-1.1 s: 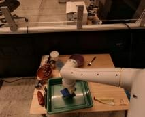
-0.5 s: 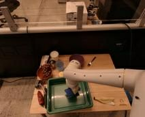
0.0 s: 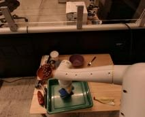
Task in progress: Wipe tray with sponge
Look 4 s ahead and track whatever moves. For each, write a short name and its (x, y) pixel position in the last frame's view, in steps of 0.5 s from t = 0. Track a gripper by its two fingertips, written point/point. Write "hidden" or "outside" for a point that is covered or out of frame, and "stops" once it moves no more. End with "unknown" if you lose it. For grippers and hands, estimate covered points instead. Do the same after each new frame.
blue sponge: (65, 93) (65, 97) (70, 95) (69, 94) (65, 96) (65, 96) (70, 94) stops
robot's right gripper: (66, 91)/(66, 91) (66, 95)/(65, 94) (75, 92)/(74, 92) (70, 90)/(69, 90) (61, 94)/(60, 93) (69, 94)/(68, 93) (72, 92)/(71, 92) stops

